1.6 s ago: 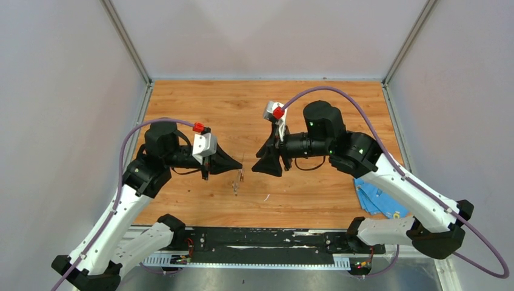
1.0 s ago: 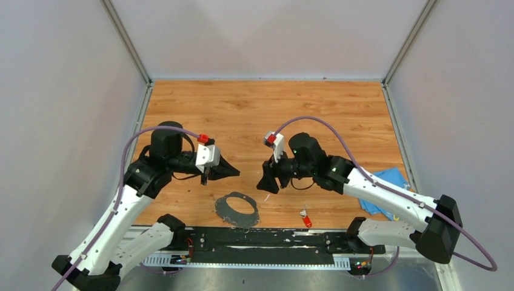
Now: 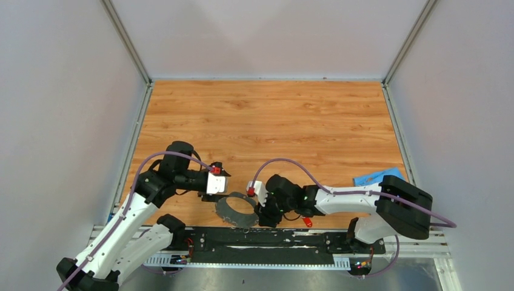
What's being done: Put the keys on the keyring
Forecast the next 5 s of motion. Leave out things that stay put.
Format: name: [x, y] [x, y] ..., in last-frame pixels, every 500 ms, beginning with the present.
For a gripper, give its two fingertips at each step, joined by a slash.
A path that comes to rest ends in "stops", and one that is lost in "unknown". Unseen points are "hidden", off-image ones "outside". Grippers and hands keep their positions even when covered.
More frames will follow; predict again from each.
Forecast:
large flat metal keyring plate: [237, 209] [240, 202] [245, 196] [259, 196] [261, 198] [258, 196] [257, 190] [255, 182] [255, 182] [250, 188] [243, 193]
robot's left gripper: [231, 177]/[229, 195] [228, 174]/[227, 196] [225, 181]/[225, 182] [220, 174]/[220, 174] [223, 177]/[223, 177] [223, 180]/[223, 180] [222, 178]/[222, 178] [222, 178]/[222, 180] [221, 179]/[221, 179] [229, 171]/[227, 190] [236, 176]/[233, 189]
robot's right gripper: [259, 224]/[261, 217] [256, 220]/[256, 220] [260, 192]/[260, 192] [261, 186]/[261, 186] [262, 186]/[262, 186] [259, 185]/[259, 185] [257, 185]/[257, 185] [253, 174]/[253, 174] [253, 172]/[253, 172] [249, 178]/[249, 178] [239, 183]/[239, 183]

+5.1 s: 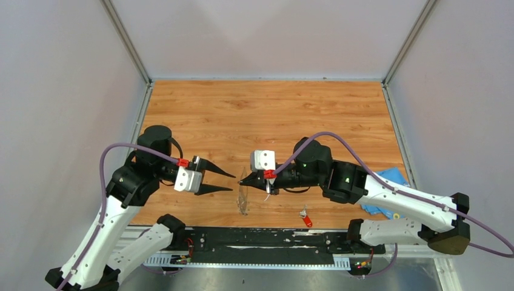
robot's right gripper: [239, 183]/[239, 183] [236, 183]/[236, 183] [237, 182]/[237, 182] [238, 183]/[238, 183] [238, 182]/[238, 178] [247, 188]/[250, 173] [241, 194]/[242, 178] [237, 187]/[237, 187] [243, 184]/[243, 184] [240, 187]/[240, 187] [238, 188]/[238, 188]

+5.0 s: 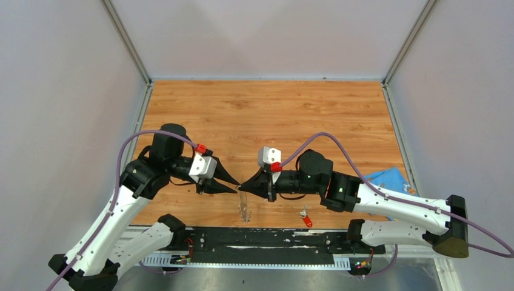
large flat metal keyring plate: [243, 202] [243, 199] [241, 191] [240, 196] [238, 202] [237, 204] [236, 206] [239, 199] [243, 189] [242, 194] [243, 202]
robot's left gripper: [239, 185]/[237, 192] [239, 186]/[239, 186] [239, 183]/[239, 183] [232, 182]/[232, 182] [230, 192]/[230, 192] [230, 194]/[230, 194] [232, 192]/[232, 192] [231, 186]/[231, 186] [232, 180]/[232, 180] [232, 186]/[232, 186] [232, 189]/[232, 189]
robot's right gripper: [238, 187]/[238, 187] [238, 187]/[238, 187] [245, 187]/[247, 171] [253, 189]/[257, 169] [252, 190]/[253, 168] [245, 191]/[241, 169] [241, 191]/[241, 191] [244, 190]/[244, 189] [246, 186]/[243, 173] [239, 182]/[238, 174] [235, 187]/[234, 184]

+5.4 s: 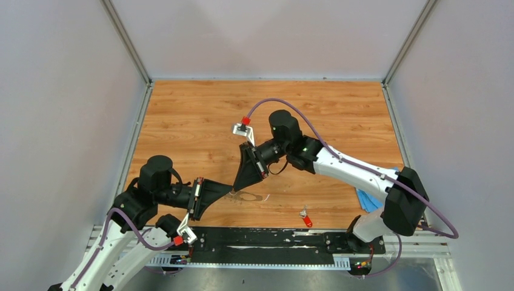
large flat metal keyring plate: [243, 197] [243, 207] [251, 201] [252, 197] [253, 192] [252, 189] [248, 188] [244, 187] [240, 187] [240, 192] [239, 199]
robot's left gripper: [232, 189]/[232, 189] [232, 188]/[231, 189] [231, 164]/[227, 177] [239, 175]/[238, 187] [240, 170]/[241, 180] [241, 176]/[241, 180] [241, 179]/[241, 179] [235, 179]/[235, 179] [231, 186]/[231, 186] [228, 197]/[228, 197] [232, 193]/[232, 193]
robot's right gripper: [234, 190]/[233, 189] [232, 191]/[232, 191] [240, 186]/[240, 186] [244, 181]/[244, 181] [243, 179]/[243, 179] [242, 179]/[242, 179] [242, 178]/[242, 178] [243, 178]/[246, 171] [248, 187]/[250, 180] [245, 190]/[246, 181] [234, 200]/[235, 188]

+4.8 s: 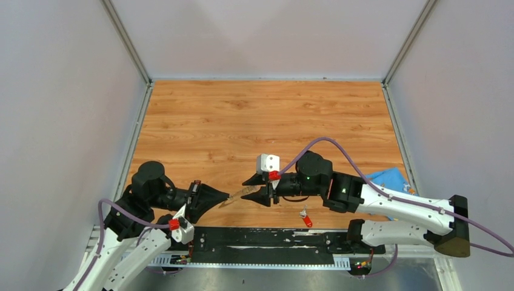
large flat metal keyring plate: [239, 195] [238, 204] [232, 205] [238, 197] [241, 195] [237, 201] [244, 194] [240, 200] [234, 203] stops
robot's left gripper: [229, 197]/[229, 197] [233, 191]/[233, 191] [233, 191]/[233, 191] [234, 188]/[234, 188] [235, 184]/[233, 195] [238, 179]/[238, 184] [238, 184]/[238, 184] [237, 185]/[237, 185] [234, 189]/[234, 189] stops
robot's right gripper: [241, 197]/[241, 186] [233, 198]/[234, 191] [235, 192]/[235, 188] [234, 188]/[234, 188] [240, 180]/[240, 180] [239, 182]/[239, 182] [238, 183]/[238, 183] [238, 187]/[240, 180] [278, 198]/[289, 189] [304, 218]/[315, 215] [300, 217]/[306, 215]

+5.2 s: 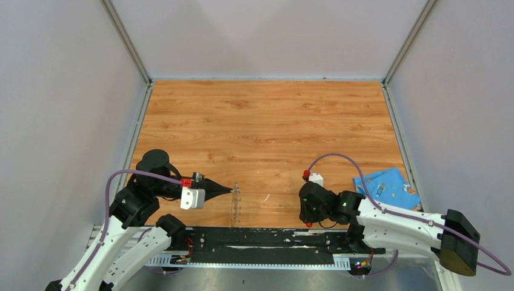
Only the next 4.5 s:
key with red tag: [306, 219] [306, 219] [306, 219] [306, 219] [307, 219] [308, 219] [307, 219] [289, 207] [263, 190] [246, 203]
robot's right gripper: [301, 216]/[305, 216] [302, 217]/[304, 216] [304, 212]/[304, 212] [293, 203]/[300, 200] [302, 215]/[309, 212] [303, 213]/[306, 212] [303, 212]/[303, 212] [289, 200]/[289, 200] [263, 184]/[263, 184] [247, 184]/[247, 184]

